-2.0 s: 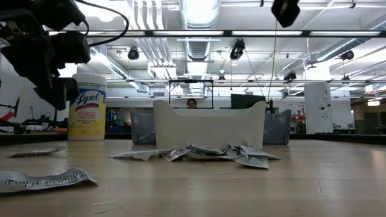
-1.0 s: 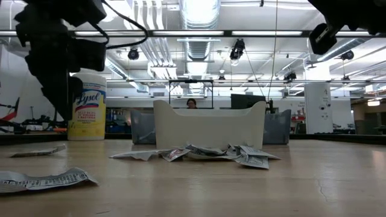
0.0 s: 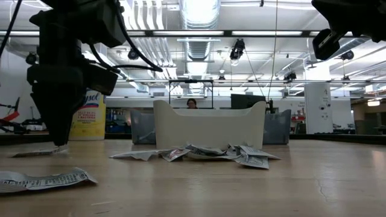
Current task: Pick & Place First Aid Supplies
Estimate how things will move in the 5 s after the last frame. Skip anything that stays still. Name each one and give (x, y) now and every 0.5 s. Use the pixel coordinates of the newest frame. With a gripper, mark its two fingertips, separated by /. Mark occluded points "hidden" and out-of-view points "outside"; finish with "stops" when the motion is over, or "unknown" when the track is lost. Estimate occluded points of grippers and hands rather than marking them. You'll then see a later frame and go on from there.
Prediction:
white printed sachet: (39, 151) (45, 146) (50, 145) (56, 145) (82, 106) (112, 57) (176, 33) (177, 54) (199, 87) (208, 108) hidden
robot's left gripper: (65, 142)/(63, 143) (61, 158)/(60, 164) (64, 162)/(64, 165) (73, 151)/(73, 151) (84, 133)/(84, 133) (132, 59)/(132, 59) (183, 28)/(183, 28) (187, 50)/(187, 50) (207, 85)/(207, 85) (210, 107)/(210, 107) (213, 122)/(213, 122)
robot's right gripper: (312, 2)/(312, 2) (311, 2)/(311, 2) (311, 2)/(311, 2) (311, 2)/(311, 2) (312, 1)/(311, 2) (312, 1)/(312, 1) (312, 1)/(312, 1) (312, 3)/(312, 3) (318, 48)/(318, 48) (321, 77)/(321, 77) (322, 78)/(322, 78)

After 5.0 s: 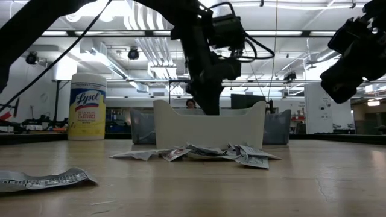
white printed sachet: (43, 181) (43, 181) (43, 181) (43, 181) (43, 181) (43, 181) (43, 181) (43, 181) (41, 179) (54, 173) (69, 167)
robot's left gripper: (213, 122)/(213, 122) (219, 135)/(219, 135) (222, 132)/(226, 132) (215, 94)/(223, 90) (182, 65)/(195, 57) (126, 87)/(141, 83) (77, 135)/(86, 138) (58, 163)/(68, 170) (43, 188)/(51, 198) (51, 193)/(52, 193) (70, 174)/(70, 174)
robot's right gripper: (322, 78)/(322, 78) (325, 85)/(325, 85) stops

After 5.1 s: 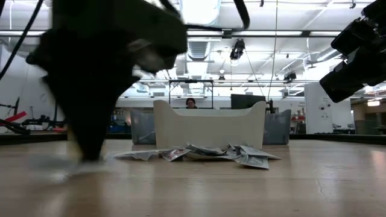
white printed sachet: (72, 165) (160, 59) (221, 10) (219, 35) (207, 70) (204, 86) (201, 102) hidden hidden hidden hidden
robot's left gripper: (88, 161)/(88, 161) (173, 60)/(173, 60) outside (225, 35)/(225, 35) (209, 68)/(209, 68) (210, 75)/(210, 75) (201, 112)/(201, 112) (202, 122)/(202, 122) (203, 124)/(203, 124) (204, 123)/(205, 124) (204, 72)/(206, 70)

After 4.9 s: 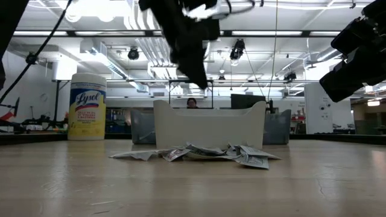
robot's left gripper: (202, 90)/(204, 90) (190, 43)/(194, 38) (173, 22)/(176, 14) (149, 23)/(149, 11) (132, 54)/(131, 43) (128, 64)/(127, 53) (122, 50)/(118, 40) (102, 51)/(95, 40) (97, 53)/(89, 43) (92, 52)/(82, 41) (85, 54)/(74, 43)
robot's right gripper: (325, 85)/(325, 85) (325, 84)/(324, 84) (315, 57)/(315, 57) (311, 5)/(311, 5) outside outside outside outside outside (274, 39)/(275, 43) (232, 91)/(254, 104)

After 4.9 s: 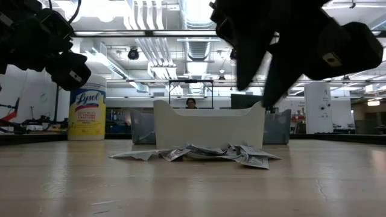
grey printed sachet: (251, 159) (251, 159) (251, 159) (251, 159) (251, 159) (251, 159) (251, 159) (251, 160) (247, 161) (301, 172) (357, 176)
creased white sachet: (259, 153) (259, 153) (259, 153) (259, 153) (259, 153) (259, 153) (259, 153) (258, 153) (254, 155) (291, 160) (328, 164)
robot's right gripper: (246, 92)/(266, 105) (242, 102)/(266, 111) (236, 111)/(259, 117) (249, 121)/(272, 125) (256, 170)/(282, 173) (255, 146)/(276, 148) (261, 148)/(278, 150) (261, 157)/(278, 158) (264, 181)/(281, 181) (306, 188)/(325, 189) outside

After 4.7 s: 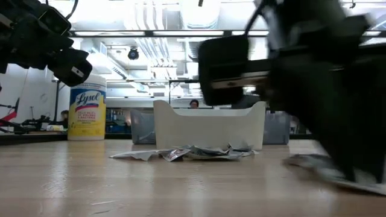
grey printed sachet: (350, 178) (363, 175) (373, 172) (377, 174) (379, 176) (380, 176) (380, 176) (380, 176) (380, 176) (380, 176) (325, 157)
creased white sachet: (321, 164) (333, 165) (342, 165) (346, 166) (350, 166) stops
robot's right gripper: (376, 197)/outside outside outside outside outside outside outside outside (380, 162)/outside outside outside

